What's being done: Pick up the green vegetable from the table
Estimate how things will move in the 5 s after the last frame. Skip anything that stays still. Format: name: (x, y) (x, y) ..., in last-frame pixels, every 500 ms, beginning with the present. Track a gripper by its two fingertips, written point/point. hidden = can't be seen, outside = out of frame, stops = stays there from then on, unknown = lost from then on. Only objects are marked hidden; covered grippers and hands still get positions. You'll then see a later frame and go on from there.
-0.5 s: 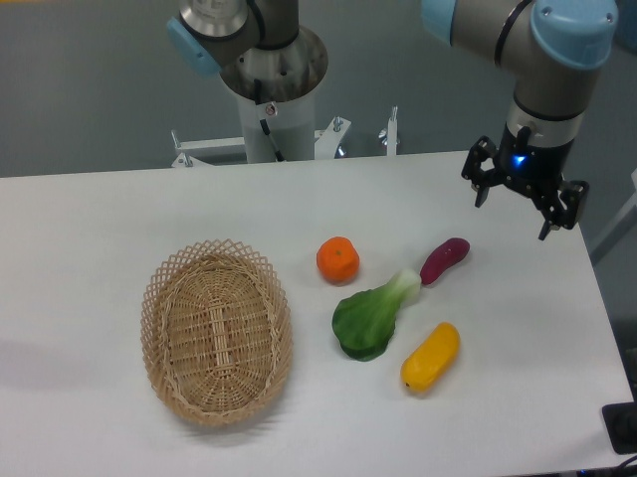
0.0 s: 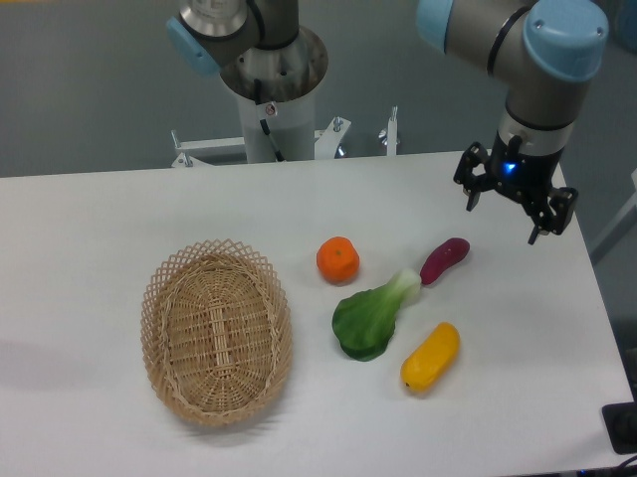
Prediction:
green leafy bok choy: (372, 317) (372, 317) (372, 317) (372, 317) (372, 317) (372, 317) (376, 322) (385, 327) (398, 329) (422, 323) (434, 320)
gripper: (530, 238)/(474, 207) (515, 244)/(461, 215) (472, 269)/(426, 241) (435, 278)/(394, 248) (421, 296)/(383, 265) (417, 297)/(381, 268) (412, 293)/(398, 282) (424, 295)/(409, 284) (434, 299)/(416, 289) (458, 290)/(435, 281) (470, 286)/(446, 277)

